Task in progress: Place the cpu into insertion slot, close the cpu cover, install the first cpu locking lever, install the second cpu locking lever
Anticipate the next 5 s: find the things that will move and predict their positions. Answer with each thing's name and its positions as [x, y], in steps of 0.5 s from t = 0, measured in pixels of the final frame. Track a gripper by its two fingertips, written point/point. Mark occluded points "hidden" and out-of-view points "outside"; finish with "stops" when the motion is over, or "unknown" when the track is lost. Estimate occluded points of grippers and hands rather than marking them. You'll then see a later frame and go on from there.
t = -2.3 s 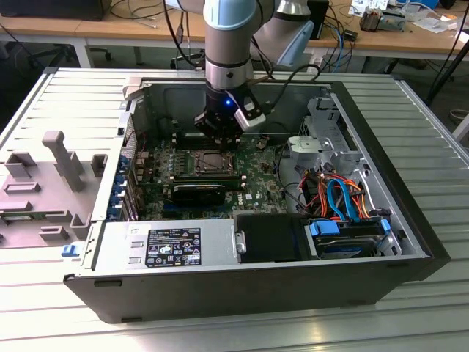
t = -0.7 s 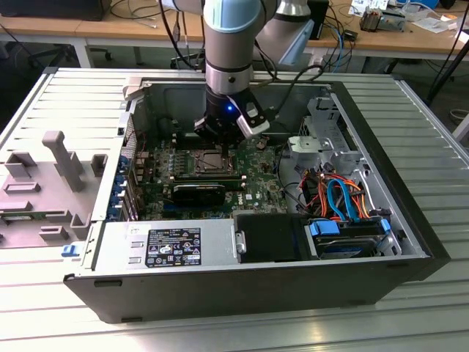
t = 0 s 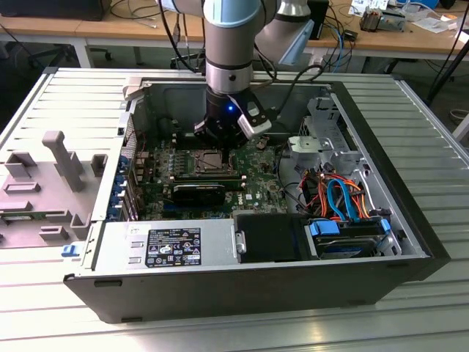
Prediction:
gripper: [225, 161]/[225, 161] [226, 155]/[225, 155] [226, 152]/[226, 152] [226, 152]/[226, 152] [226, 152]/[226, 152] [226, 153]/[226, 153] [228, 157]/[227, 157] [228, 162]/[228, 162] [229, 168]/[228, 168] [229, 172]/[229, 172] [223, 173]/[223, 173]

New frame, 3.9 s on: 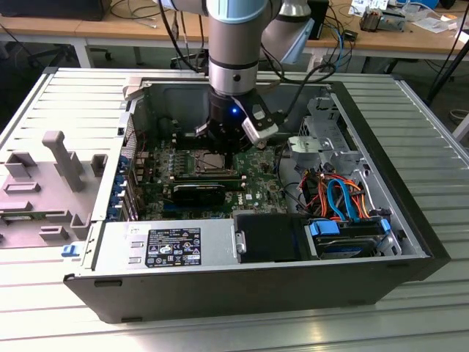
metal cpu locking lever: [227, 164] [224, 165] [220, 167] [216, 168] stops
gripper: [228, 166]/[228, 166] [229, 171]/[229, 171] [226, 173]/[225, 173] [211, 174]/[211, 174] [200, 174]/[200, 174] [196, 175]/[195, 175] [195, 175]/[195, 175] [195, 174]/[195, 174] [194, 174]/[194, 174] [194, 173]/[194, 173] [194, 170]/[193, 170]

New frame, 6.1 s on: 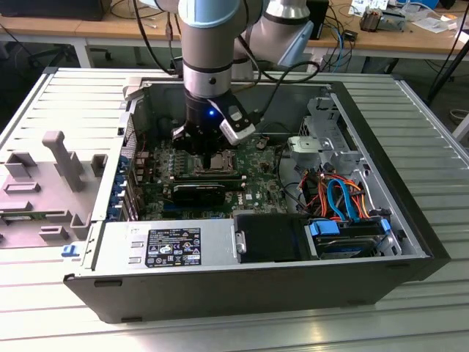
gripper: [208, 166]/[208, 166] [220, 165]/[220, 165] [224, 166]/[223, 166] [224, 168]/[223, 168] [225, 170]/[225, 170] [228, 170]/[228, 170] [234, 170]/[234, 170] [234, 170]/[234, 170] [234, 171]/[234, 171] [230, 173]/[230, 173] [227, 174]/[227, 174]

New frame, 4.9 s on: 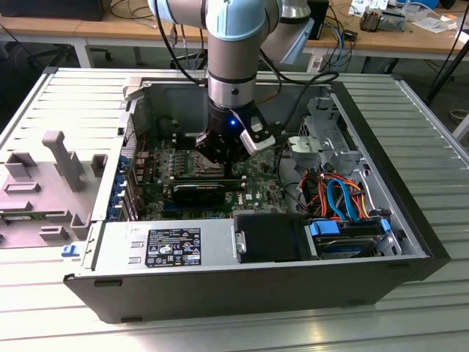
metal cpu locking lever: [225, 164] [221, 166] [217, 167] [215, 169] stops
gripper: [228, 174]/[228, 174] [220, 175]/[220, 175] [213, 175]/[213, 175] [207, 175]/[206, 175] [197, 175]/[196, 175] [194, 176]/[194, 176] [193, 174]/[193, 174] stops

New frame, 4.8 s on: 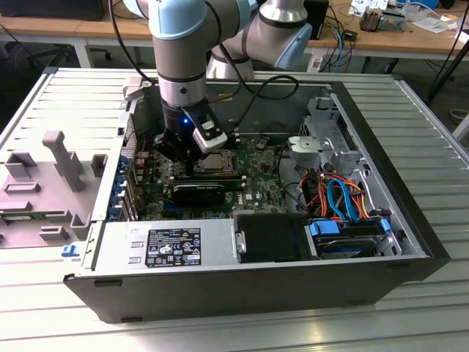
metal cpu locking lever: [212, 172] [212, 171] [213, 169] [223, 165] [226, 164] stops
gripper: [191, 173]/[191, 173] [191, 172]/[191, 172] [192, 169]/[191, 169] [194, 164]/[194, 164] [199, 159]/[199, 159] [206, 157]/[206, 157] [216, 157]/[216, 157] [221, 161]/[220, 161] [221, 166]/[221, 166] [229, 169]/[229, 169] [234, 169]/[233, 169]

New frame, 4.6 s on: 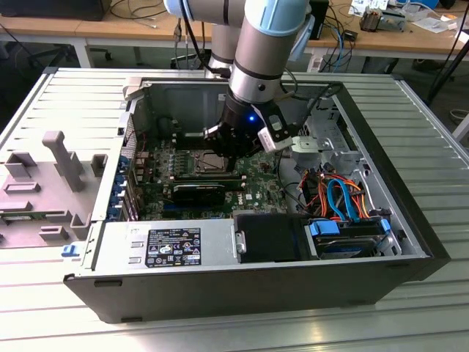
metal cpu locking lever: [227, 164] [227, 164] [227, 164] [227, 164] [227, 164] [225, 164] [223, 165] [220, 166] [215, 169] stops
gripper: [229, 169]/[229, 169] [235, 169]/[234, 169] [237, 169]/[237, 169] [234, 170]/[234, 170] [233, 173]/[233, 173] [229, 174]/[229, 174] [224, 175]/[224, 175] [220, 175]/[220, 175] [205, 174]/[204, 174] [203, 174]/[203, 174] [199, 173]/[199, 173]

